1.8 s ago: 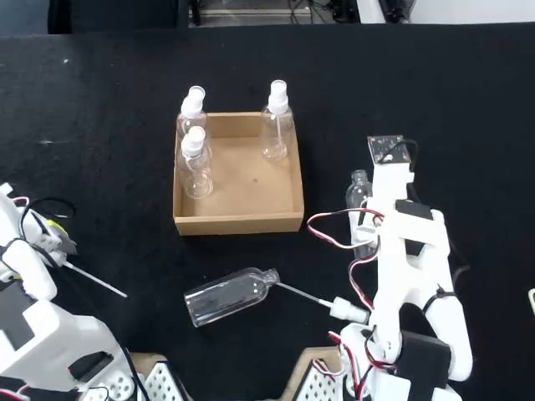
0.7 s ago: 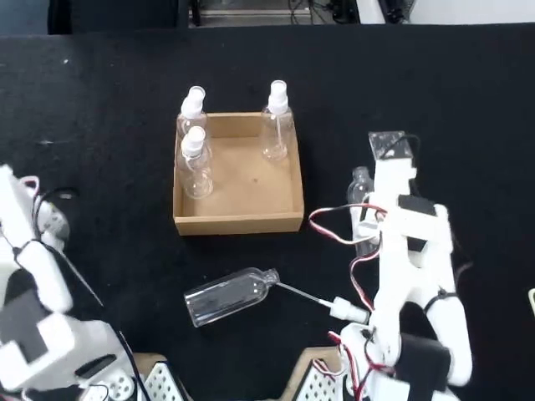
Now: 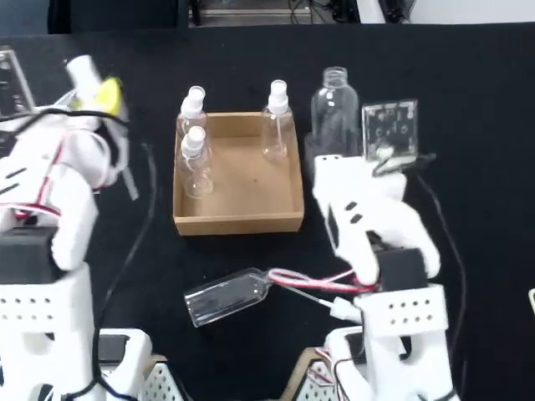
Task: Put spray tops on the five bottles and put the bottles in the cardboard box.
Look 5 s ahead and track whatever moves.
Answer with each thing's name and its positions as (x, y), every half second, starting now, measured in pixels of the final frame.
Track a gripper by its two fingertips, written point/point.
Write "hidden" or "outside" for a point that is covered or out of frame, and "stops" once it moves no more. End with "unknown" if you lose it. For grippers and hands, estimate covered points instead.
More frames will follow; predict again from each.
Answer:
white spray top with tube: (99, 107) (173, 54) (212, 59) (223, 62) (226, 64) (237, 85) (252, 118) (362, 105) (484, 89) (512, 111) (494, 142)
clear plastic bottle: (336, 125) (289, 153) (265, 170) (261, 172) (263, 172) (265, 171) (266, 171) (355, 151) (463, 133) (491, 150) (476, 175)
left gripper: (79, 86)/(117, 79) (157, 29)/(196, 27) (195, 33)/(235, 34) (206, 36)/(246, 37) (209, 38)/(249, 40) (216, 52)/(266, 60) (227, 73)/(294, 93) (158, 118)/(223, 120) (124, 163)/(178, 153) (129, 184)/(177, 174) (127, 185)/(176, 174)
right gripper: (309, 134)/(362, 132) (267, 159)/(313, 148) (240, 176)/(281, 161) (236, 180)/(277, 163) (238, 180)/(278, 162) (240, 180)/(280, 162) (240, 180)/(281, 161) (327, 148)/(377, 147) (437, 122)/(485, 139) (468, 139)/(507, 159) (455, 162)/(493, 184)

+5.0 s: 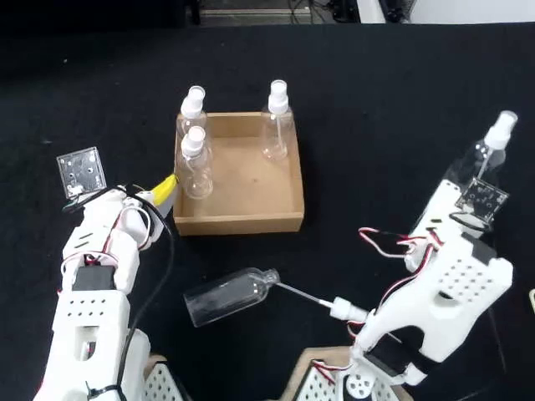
white spray top with tube: (494, 142) (494, 149) (494, 157) (496, 164) (499, 171) (500, 173) (500, 173) (501, 165) (474, 138) (375, 108) (283, 113)
clear plastic bottle: (476, 175) (475, 181) (475, 186) (476, 191) (478, 195) (479, 196) (479, 196) (482, 190) (459, 167) (368, 142) (280, 145)
left gripper: (127, 185)/(176, 174) (126, 183)/(175, 171) (125, 182)/(175, 170) (125, 182)/(175, 170) (125, 182)/(175, 170) (125, 181)/(174, 169) (125, 181)/(174, 169) (125, 181)/(174, 169) (124, 182)/(173, 169) (115, 182)/(163, 168) (101, 182)/(148, 165)
right gripper: (455, 162)/(493, 184) (451, 169)/(492, 192) (448, 174)/(493, 198) (452, 174)/(498, 201) (456, 173)/(504, 203) (468, 163)/(517, 193) (477, 157)/(525, 185) (479, 151)/(520, 175) (449, 132)/(489, 151) (346, 113)/(389, 120) (257, 120)/(298, 116)

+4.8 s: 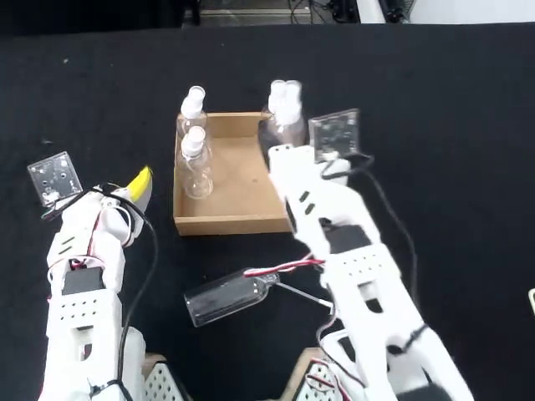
white spray top with tube: (288, 113) (274, 113) (259, 114) (249, 118) (246, 122) (249, 121) (247, 122) (244, 124) (242, 125) stops
clear plastic bottle: (286, 145) (272, 145) (258, 145) (249, 149) (247, 152) (248, 151) (246, 152) (245, 153) (243, 154) stops
left gripper: (102, 183)/(148, 166) (101, 181)/(147, 164) (99, 179)/(147, 162) (99, 178)/(146, 161) (97, 178)/(145, 161) (92, 179)/(139, 160) stops
right gripper: (262, 120)/(304, 117) (249, 120)/(289, 115) (235, 119)/(274, 113) (226, 121)/(263, 115) (225, 126)/(260, 117) (226, 125)/(262, 116) (223, 126)/(259, 116) (221, 127)/(256, 117) (218, 129)/(253, 118) (216, 130)/(250, 119) (215, 131)/(249, 119)

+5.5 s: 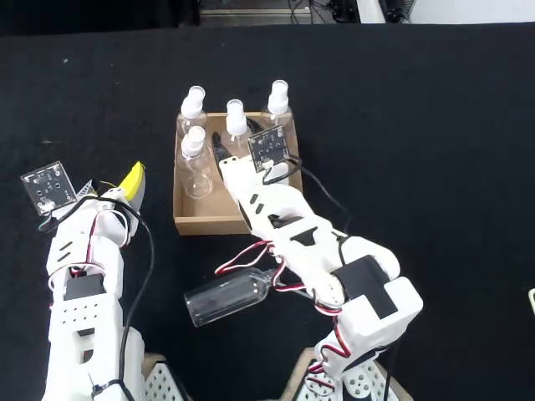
clear bottle with white spray top: (277, 124) (277, 124) (277, 124) (277, 124) (277, 124) (277, 124) (277, 124) (281, 120) (286, 116) stops
right gripper: (215, 132)/(248, 119) (214, 131)/(247, 118) (213, 130)/(245, 117) (214, 130)/(247, 116) (216, 130)/(250, 115) (216, 130)/(251, 115) (216, 130)/(251, 115) (216, 130)/(255, 115) (216, 130)/(258, 114) (218, 133)/(260, 116) (219, 136)/(261, 119)

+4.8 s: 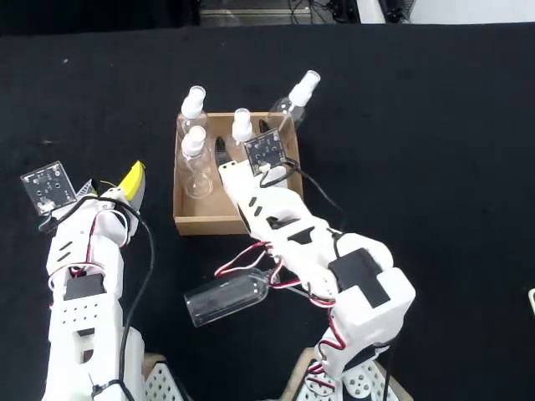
clear bottle with white spray top: (287, 115) (287, 115) (281, 121) (275, 126) (272, 129) stops
right gripper: (219, 136)/(261, 119) (219, 136)/(261, 119) (220, 136)/(262, 119) (221, 135)/(264, 118) (223, 135)/(268, 120) (232, 136)/(278, 126) (256, 117)/(300, 122) (273, 103)/(296, 131) (266, 110)/(286, 140) (262, 114)/(282, 145) (261, 112)/(280, 145)

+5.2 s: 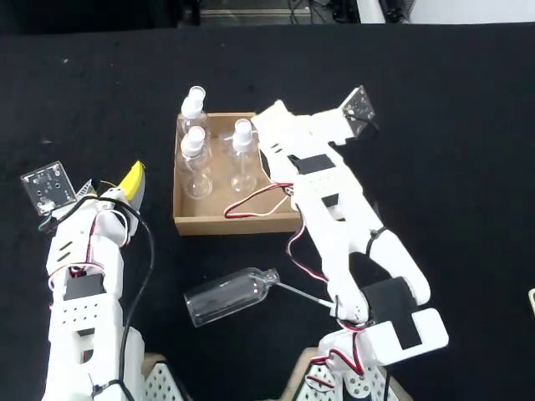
white spray top with tube: (242, 144) (242, 144) (243, 145) (245, 150) (245, 151) (245, 151) (245, 151) (245, 152) (246, 154) (245, 158) (244, 160)
clear plastic bottle: (243, 166) (243, 166) (243, 167) (245, 173) (245, 174) (245, 174) (245, 174) (245, 174) (246, 176) (245, 180) (245, 182)
clear bottle with white spray top: (272, 129) (272, 129) (272, 130) (272, 133) (271, 131) (268, 120) (270, 107) (273, 98) (273, 97) (273, 103) (273, 107)
right gripper: (260, 111)/(280, 145) (258, 112)/(278, 147) (257, 114)/(276, 148) (256, 115)/(275, 149) (254, 113)/(272, 145) (253, 108)/(272, 134) (254, 103)/(278, 123) (254, 100)/(284, 113) (253, 103)/(287, 109) stops

